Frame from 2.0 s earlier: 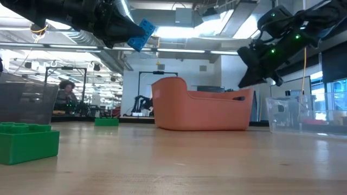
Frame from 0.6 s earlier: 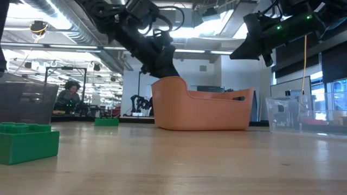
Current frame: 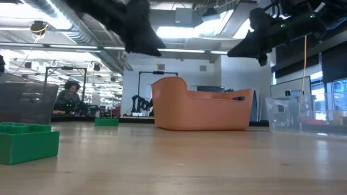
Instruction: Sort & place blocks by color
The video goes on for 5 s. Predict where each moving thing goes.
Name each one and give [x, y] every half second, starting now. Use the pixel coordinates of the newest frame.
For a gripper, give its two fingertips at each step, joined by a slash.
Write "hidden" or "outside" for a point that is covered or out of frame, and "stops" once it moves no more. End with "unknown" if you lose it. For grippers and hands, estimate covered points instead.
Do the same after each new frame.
robot's left gripper: [162, 55]/[166, 48] [135, 36]/[134, 25] [134, 35]/[132, 23] [134, 35]/[132, 23] [135, 37]/[134, 27] [135, 37]/[134, 26] [135, 37]/[134, 26] [135, 37]/[133, 25] [135, 37]/[133, 25] [134, 40]/[135, 29] [115, 91]/[121, 89]
robot's right gripper: [227, 55]/[227, 55] [227, 38]/[227, 38] [231, 37]/[231, 37] [236, 34]/[236, 34] [244, 29]/[244, 29] [244, 28]/[244, 28] [244, 27]/[244, 28] [244, 28]/[244, 29] [244, 27]/[244, 29] [243, 27]/[239, 37] [245, 29]/[238, 45]

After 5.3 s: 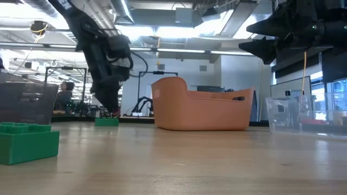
green toy block: [107, 122] [104, 120] [105, 120] [116, 99] [133, 40] [132, 29] [135, 24] [146, 19] [163, 20] [177, 19] [188, 23]
robot's left gripper: [112, 112]/[117, 111] [108, 123]/[111, 124] [101, 125]/[103, 126] [112, 105]/[114, 105] [137, 48]/[138, 45] [138, 35]/[138, 31] [138, 34]/[138, 29] [163, 27]/[163, 21] [182, 30]/[183, 26] [182, 29]/[183, 24] [182, 32]/[183, 25]
robot's right gripper: [245, 30]/[238, 46] [245, 30]/[238, 47] [245, 30]/[238, 47] [245, 30]/[238, 47] [245, 31]/[238, 47] [245, 28]/[238, 46] [245, 27]/[238, 44] [231, 22]/[224, 42] [189, 2]/[185, 24] outside/[174, 17] [176, 8]/[176, 14]

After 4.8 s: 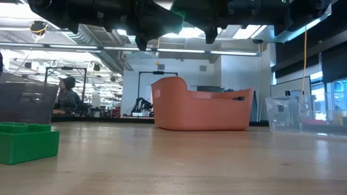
green toy block: [177, 17] [205, 31] [245, 33] [261, 67] [310, 107] [313, 126] stops
robot's left gripper: [182, 28]/[183, 23] [162, 31]/[163, 21] [130, 21]/[127, 9] stops
robot's right gripper: [175, 6]/[174, 13] [201, 22]/[201, 27] [243, 23]/[242, 29] [254, 62]/[257, 65] [297, 104]/[300, 104] [295, 107]/[304, 108] [257, 68]/[265, 71] [235, 25]/[230, 38] [242, 10]/[230, 28] [242, 10]/[230, 27] outside

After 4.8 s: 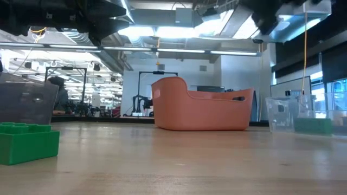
blue toy block: hidden hidden hidden hidden hidden hidden hidden [280, 56] [209, 28] [192, 24] [196, 69]
robot's right gripper: outside/[239, 5] outside outside outside outside outside outside [278, 85]/[272, 88] [190, 21]/[188, 29] [187, 23]/[185, 31] [190, 69]/[195, 72]

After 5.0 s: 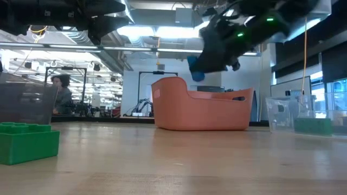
blue toy block: [196, 69] [198, 86] [199, 104] [201, 94] hidden hidden hidden hidden hidden hidden hidden
robot's right gripper: [190, 69]/[195, 72] [191, 108]/[197, 108] [190, 109]/[198, 109] [197, 100]/[209, 97] [178, 80]/[193, 86] [180, 72]/[192, 78] [222, 51]/[227, 61] [229, 1]/[221, 28] [229, 1]/[221, 28] outside outside

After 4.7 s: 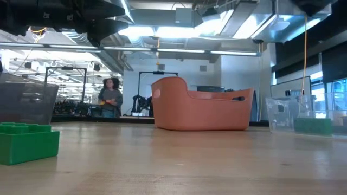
green toy block: hidden hidden hidden hidden hidden [286, 61] [227, 26] [213, 25] [213, 28] [255, 52] [286, 79]
robot's right gripper: outside outside outside outside outside [243, 63]/[233, 68] [208, 23]/[206, 29] [206, 30]/[205, 36] [205, 32]/[204, 38] [245, 48]/[248, 51] [305, 104]/[308, 106]

